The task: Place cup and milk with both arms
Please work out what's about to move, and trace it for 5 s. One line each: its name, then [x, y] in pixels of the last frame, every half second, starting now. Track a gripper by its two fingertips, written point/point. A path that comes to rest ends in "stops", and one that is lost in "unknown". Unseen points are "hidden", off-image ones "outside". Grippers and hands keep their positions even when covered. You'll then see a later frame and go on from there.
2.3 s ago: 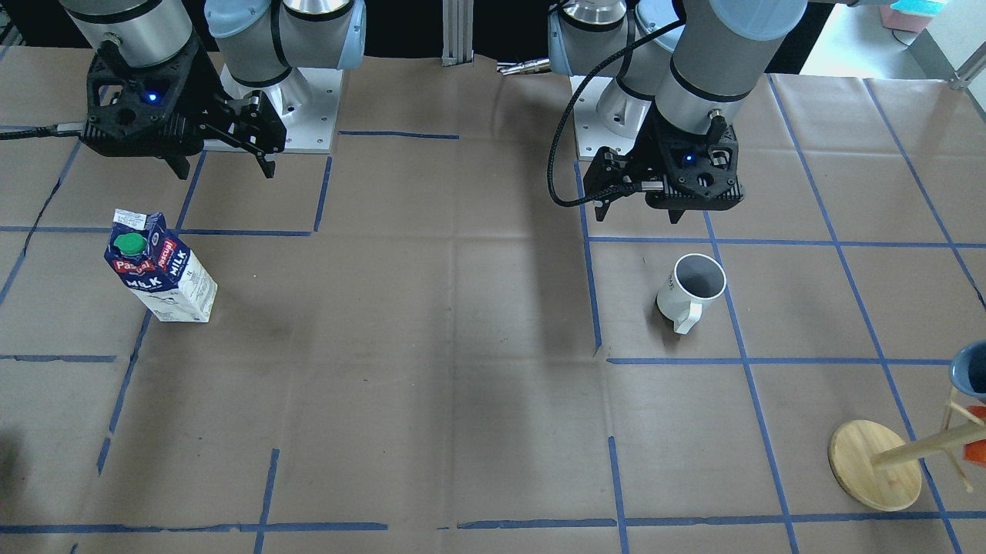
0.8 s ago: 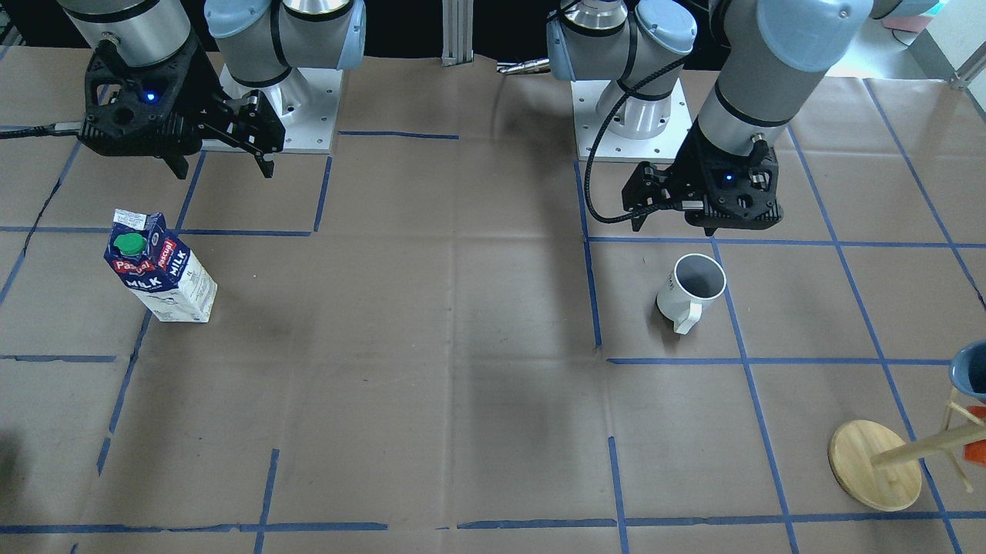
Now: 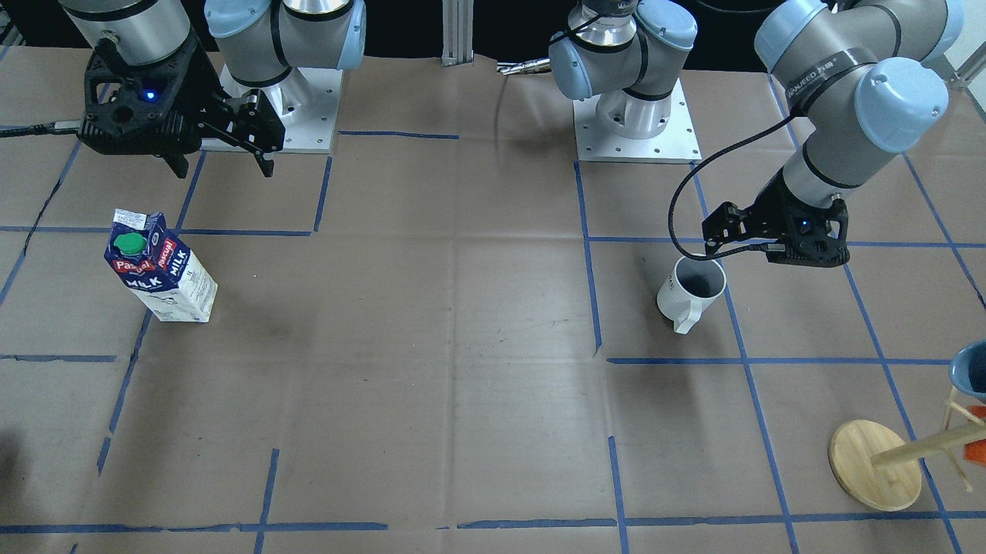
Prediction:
white mug: [692, 292] [692, 292] [694, 294] [696, 295] [698, 297] [678, 311] [655, 327] [630, 343] [601, 361] [563, 384] [524, 406]
robot's left gripper: [765, 258]/[708, 253] [763, 265]/[710, 259] [763, 285]/[710, 280] [753, 294]/[705, 289] [733, 293]/[726, 292] [728, 297]/[726, 297] [692, 320]/[689, 320] [653, 345]/[651, 345] [640, 354]/[637, 354] [612, 381]/[609, 381] [567, 400]/[565, 400]

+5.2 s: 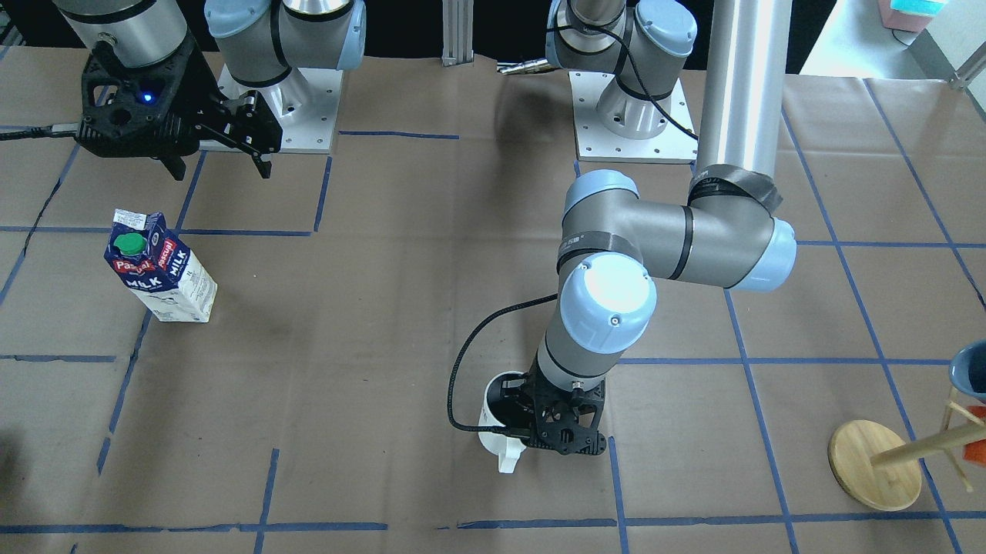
white mug: [507, 417] [487, 434] [480, 443] [481, 448] stops
robot's left gripper: [547, 411]/[544, 411] [516, 434]/[514, 434] [513, 438]/[506, 437] [538, 432]/[489, 424] [593, 352]/[523, 343] [678, 221]/[602, 209] [706, 143]/[633, 136] [697, 145]/[628, 139] [685, 151]/[618, 143] [671, 150]/[606, 142] [669, 146]/[604, 138]
robot's right gripper: [265, 173]/[187, 175] [266, 174]/[188, 175] [266, 173]/[188, 175] [263, 173]/[185, 175] [244, 175]/[167, 178] [229, 178]/[151, 181] [140, 188]/[63, 193] [135, 221]/[61, 226] [148, 239]/[82, 241] [149, 247]/[83, 247] [149, 249]/[83, 248]

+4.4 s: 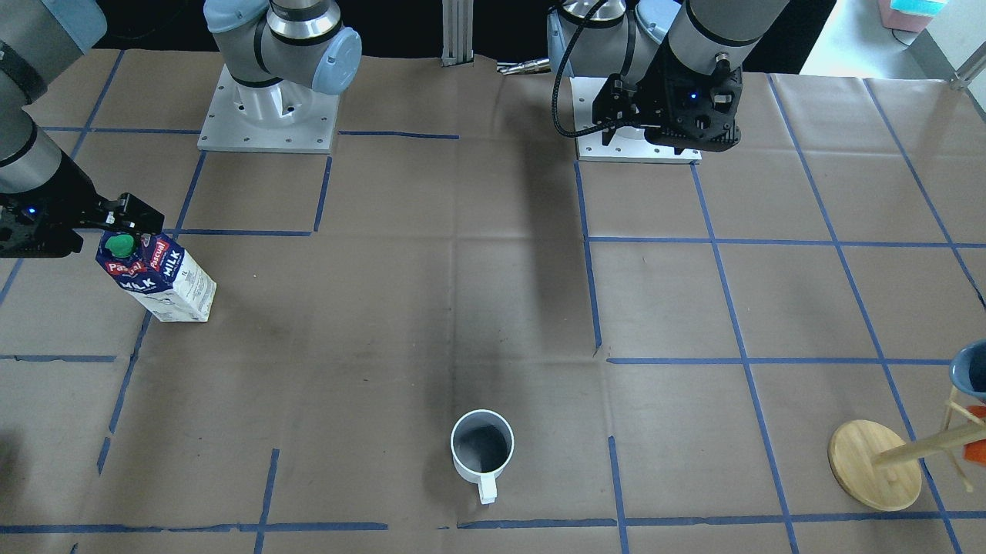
blue and white milk carton: [157, 271] [157, 272] [160, 271] [163, 269] [166, 268] [159, 273] [150, 278] [218, 338] [291, 400] [353, 433] [402, 430]
robot's right gripper: [150, 246]/[84, 246] [148, 248]/[82, 248] [164, 254]/[101, 256] [178, 264]/[118, 266] [177, 264]/[117, 266] [180, 252]/[130, 254] [152, 257]/[130, 258] [141, 286]/[115, 288] [264, 370]/[237, 371] [377, 421]/[350, 421] [418, 415]/[391, 416]

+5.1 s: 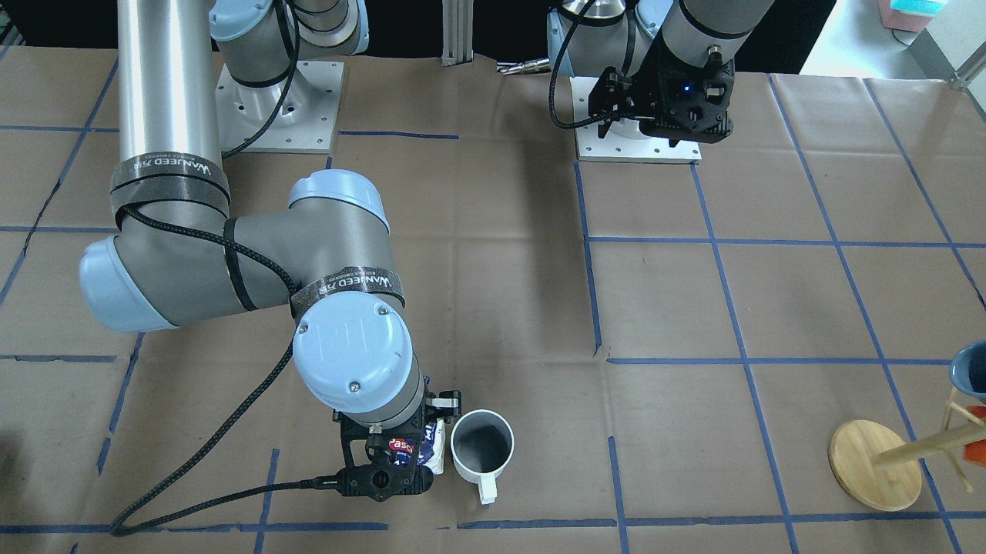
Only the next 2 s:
robot's right gripper: [422, 415]/[393, 415] [427, 416]/[357, 417] [359, 344]/[277, 348] [267, 213]/[184, 212] [274, 182]/[198, 177]

